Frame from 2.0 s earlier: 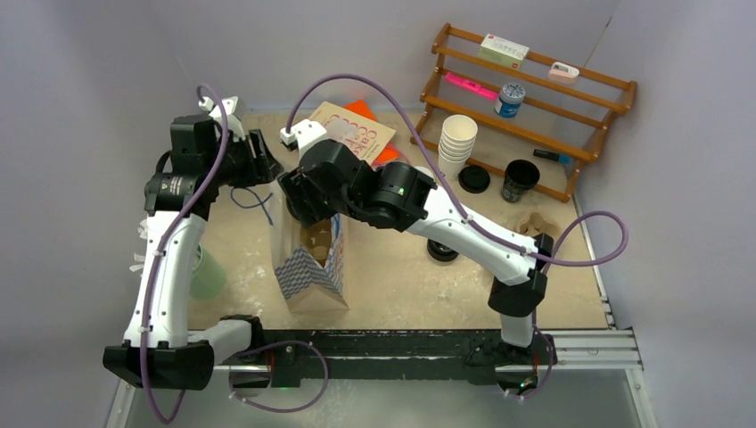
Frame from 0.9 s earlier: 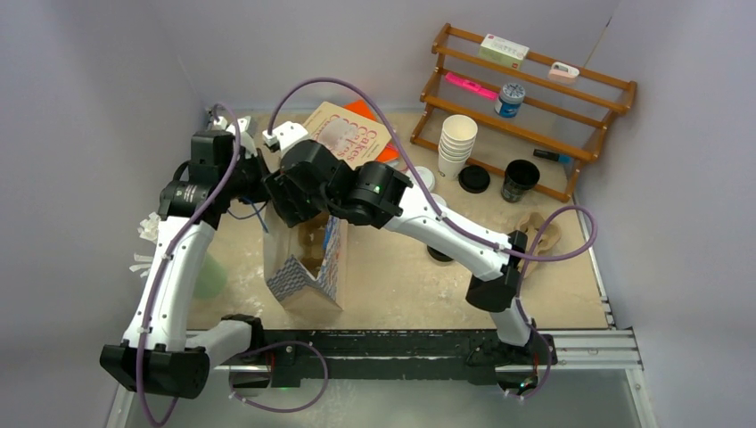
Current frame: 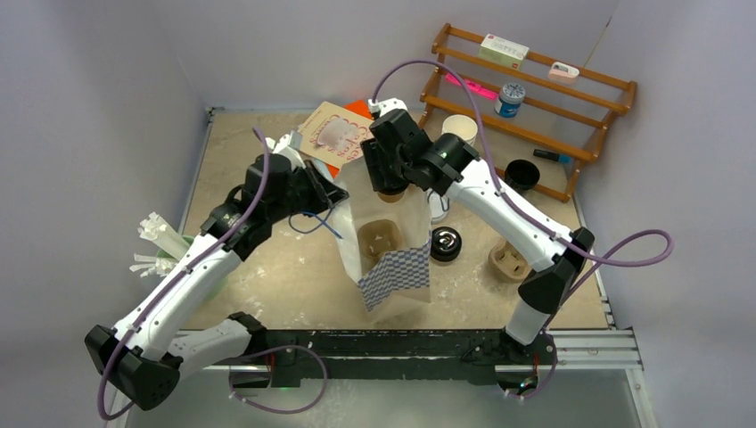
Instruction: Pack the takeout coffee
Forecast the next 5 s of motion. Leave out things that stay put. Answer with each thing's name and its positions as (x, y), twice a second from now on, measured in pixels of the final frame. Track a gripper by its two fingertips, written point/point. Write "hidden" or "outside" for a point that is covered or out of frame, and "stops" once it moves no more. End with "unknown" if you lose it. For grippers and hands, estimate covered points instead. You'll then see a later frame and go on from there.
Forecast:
blue checkered paper bag: (385, 240) (390, 244) (392, 246) (391, 246) (390, 244) (388, 239) (385, 227) (377, 223) (374, 225) (374, 227) (377, 239)
brown pulp cup carrier: (380, 245) (383, 245) (384, 245) (384, 245) (384, 245) (384, 245) (385, 233) (381, 215) (377, 215) (374, 222) (373, 222)
brown coffee cup with black lid: (391, 187) (377, 204) (375, 209) (380, 209) (382, 207) (378, 201) (387, 220) (388, 239) (375, 238) (361, 228) (373, 230)
robot's left gripper: (345, 193)/(346, 193) (333, 210)/(346, 204) (321, 178)/(350, 181) (335, 164)/(362, 186) (341, 155)/(363, 179) (352, 165)/(357, 171) (354, 163)/(355, 164) (347, 168)/(348, 169) (347, 174)/(348, 175) (367, 164)/(368, 165) (367, 184)/(367, 184)
robot's right gripper: (377, 177)/(404, 168) (365, 194)/(391, 182) (374, 204)/(401, 192) (373, 207)/(400, 195) (368, 197)/(395, 187) (370, 196)/(396, 187) (373, 222)/(400, 209) (381, 250)/(405, 233) (368, 229)/(394, 212) (349, 221)/(374, 205) (364, 228)/(390, 214)

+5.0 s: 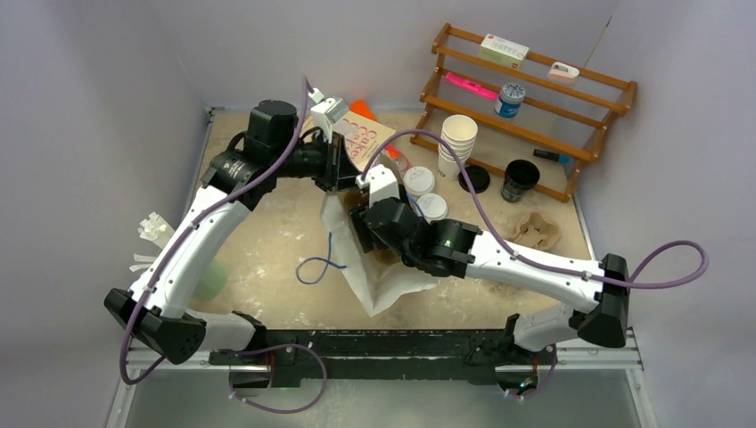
blue checkered paper bag: (377, 239) (378, 235) (376, 228) (372, 218) (379, 226) (390, 239) (392, 238) (392, 234) (393, 231) (395, 230) (399, 234)
brown pulp cup carrier: (373, 222) (373, 222) (373, 220) (371, 217) (381, 227) (394, 242) (393, 246) (389, 247) (389, 247) (390, 244) (392, 242)
brown coffee cup with black lid: (372, 229) (381, 239) (381, 232) (375, 211) (379, 213) (385, 221) (379, 224) (373, 227) (375, 230) (377, 224) (383, 210)
robot's left gripper: (368, 182)/(368, 182) (363, 190)/(363, 191) (362, 188)/(363, 189) (352, 173)/(353, 173) (371, 163)/(372, 163) (368, 183)/(368, 183) (375, 166)/(376, 166) (388, 170)/(389, 170) (387, 167)/(388, 167) (383, 164)/(384, 164) (384, 157)/(385, 157)
robot's right gripper: (361, 226)/(387, 212) (380, 246)/(404, 231) (375, 240)/(399, 225) (365, 207)/(391, 193) (363, 208)/(388, 193) (385, 230)/(411, 215) (363, 226)/(387, 212) (366, 225)/(390, 212) (374, 231)/(397, 218) (370, 230)/(393, 216) (378, 232)/(401, 217)

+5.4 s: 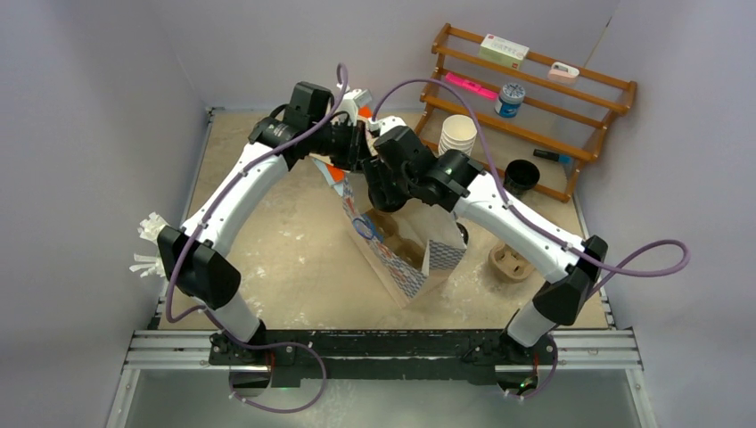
blue checkered paper bag: (403, 238) (400, 236) (400, 222) (402, 208) (399, 205) (399, 205) (399, 205) (400, 204) (401, 201) stops
brown pulp cup carrier: (395, 240) (395, 238) (392, 229) (391, 216) (391, 211) (391, 210) (392, 210) (391, 208) (389, 204) stops
brown coffee cup with black lid: (389, 197) (397, 210) (401, 220) (397, 222) stops
robot's left gripper: (378, 170)/(379, 170) (373, 172)/(374, 172) (373, 154)/(374, 155) (383, 142)/(384, 142) (387, 143)/(387, 144) (387, 145)/(388, 145) (387, 144)/(388, 145) (388, 145)/(389, 145) (388, 145)/(389, 146) (389, 146)/(390, 146) (384, 150)/(385, 151)
robot's right gripper: (376, 195)/(402, 184) (381, 205)/(408, 194) (397, 226)/(422, 215) (386, 232)/(410, 218) (392, 229)/(416, 216) (391, 228)/(415, 214) (397, 230)/(421, 216) (396, 224)/(421, 211) (390, 219)/(414, 207) stops

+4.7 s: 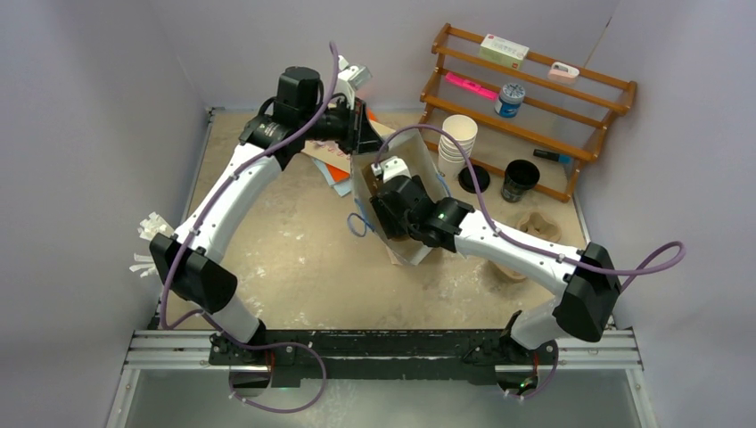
blue checkered paper bag: (400, 199) (393, 197) (395, 202) (391, 201) (388, 200) (387, 200) (387, 200) (386, 202) (379, 205) (353, 207) (309, 192)
brown pulp cup carrier: (387, 203) (383, 203) (378, 206) (379, 205) (379, 205) (379, 205) (379, 205) (379, 205) (379, 206) hidden (287, 189)
brown coffee cup with black lid: (392, 219) (396, 222) (396, 222) (394, 218) (391, 213) (391, 212) (391, 212) (394, 213) (396, 216) (379, 216) (326, 199)
robot's left gripper: (387, 146)/(388, 147) (383, 158)/(384, 158) (376, 156)/(376, 156) (363, 146)/(365, 146) (355, 138)/(357, 138) (352, 136)/(353, 137) (351, 139)/(353, 139) (351, 138)/(352, 139) (346, 145)/(347, 145) (300, 159)/(301, 159) (245, 133)/(246, 133)
robot's right gripper: (390, 219)/(414, 207) (387, 223)/(411, 210) (384, 226)/(407, 213) (379, 223)/(401, 211) (376, 223)/(398, 211) (375, 225)/(397, 213) (376, 227)/(397, 216) (375, 227)/(405, 213) (373, 196)/(407, 183) (377, 173)/(414, 160) (412, 144)/(443, 142)

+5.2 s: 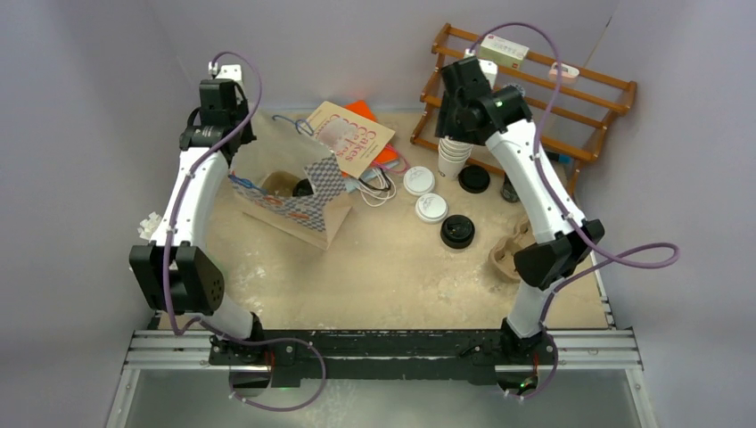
robot's left gripper: (240, 131)/(245, 131) (231, 107)/(261, 98) (308, 91)/(332, 93) (324, 96)/(346, 101) (327, 98)/(348, 103) (382, 103)/(399, 109) (419, 101)/(432, 103) (420, 96)/(433, 98) (421, 118)/(435, 118) (437, 117)/(446, 117) (439, 123)/(445, 122)
robot's right gripper: (445, 133)/(469, 137) (469, 124)/(480, 131) (469, 124)/(478, 130) (471, 127)/(477, 130) (474, 129)/(474, 129) (474, 130)/(474, 130) (466, 132)/(466, 132) (466, 120)/(466, 120) (465, 126)/(465, 126) (468, 126)/(484, 144) (478, 107)/(497, 117)

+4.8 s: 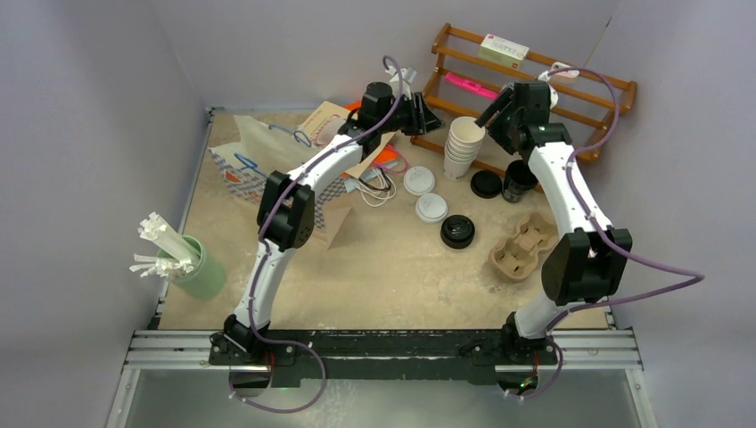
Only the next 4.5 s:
robot's left gripper: (437, 124)/(444, 124) (441, 124)/(446, 123) (442, 134)/(446, 133) (444, 134)/(448, 131) (444, 134)/(450, 131) (445, 134)/(449, 132) stops
robot's right gripper: (478, 122)/(497, 138) (453, 119)/(470, 122) (453, 126)/(460, 126) (451, 127)/(456, 127) stops

